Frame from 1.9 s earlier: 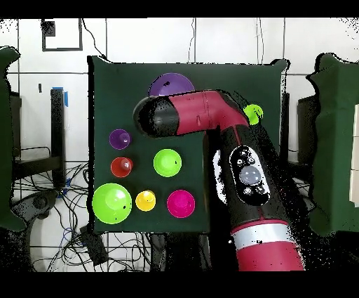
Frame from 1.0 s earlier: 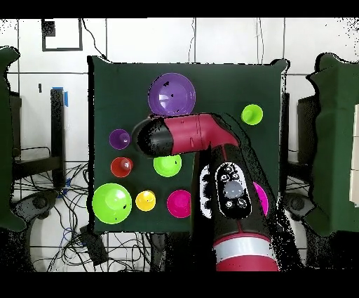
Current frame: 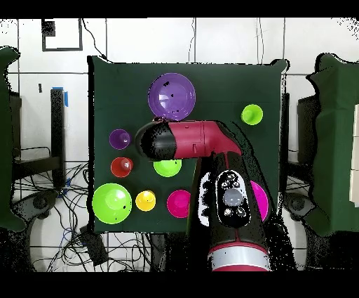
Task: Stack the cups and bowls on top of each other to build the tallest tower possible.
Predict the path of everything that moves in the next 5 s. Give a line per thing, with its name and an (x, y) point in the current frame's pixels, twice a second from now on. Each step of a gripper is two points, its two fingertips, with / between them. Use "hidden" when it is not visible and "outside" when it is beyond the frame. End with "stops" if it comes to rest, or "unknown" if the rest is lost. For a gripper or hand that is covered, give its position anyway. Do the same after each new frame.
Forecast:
gripper: (170, 123)/(181, 127) (168, 126)/(179, 130) (166, 124)/(177, 128) (162, 123)/(173, 127) (166, 123)/(176, 128) (168, 125)/(179, 129) (161, 133)/(172, 138) (151, 142)/(161, 147) (150, 148)/(160, 153) (154, 154)/(163, 159) (156, 157)/(165, 162)

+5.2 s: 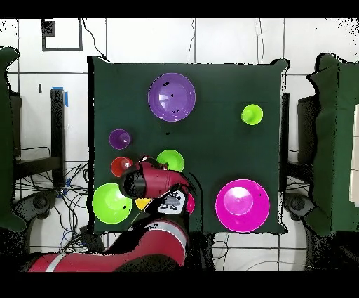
small green bowl: (171, 163) (171, 164) (173, 170) (175, 171) (176, 167) (176, 159) (178, 145) (178, 123) (175, 105) (175, 95) (178, 90)
gripper: (156, 158)/(165, 163) (157, 160)/(165, 165) (163, 163)/(165, 164) (165, 163)/(166, 164) (165, 158)/(165, 158) (164, 151)/(164, 151) (165, 134)/(165, 134) (164, 110)/(164, 110) (162, 94)/(162, 94) (161, 83)/(161, 83) (166, 79)/(166, 79)

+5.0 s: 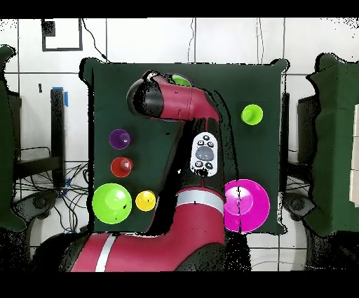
gripper: (166, 79)/(166, 79) (167, 82)/(167, 82) (167, 82)/(167, 82) (162, 79)/(172, 86) (162, 79)/(172, 86) (161, 78)/(171, 85) (159, 71)/(170, 78) (158, 65)/(169, 72) (158, 69)/(169, 77) (158, 78)/(168, 86) (156, 92)/(166, 99)

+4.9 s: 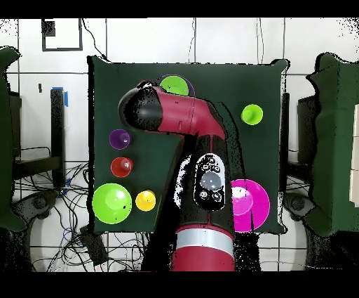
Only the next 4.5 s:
gripper: (156, 87)/(167, 95) (154, 98)/(165, 105) (149, 113)/(159, 120) (142, 130)/(153, 137) (136, 137)/(146, 144) (127, 141)/(137, 148) (128, 142)/(138, 149) (124, 144)/(134, 152) (116, 149)/(125, 157) (110, 154)/(119, 162)

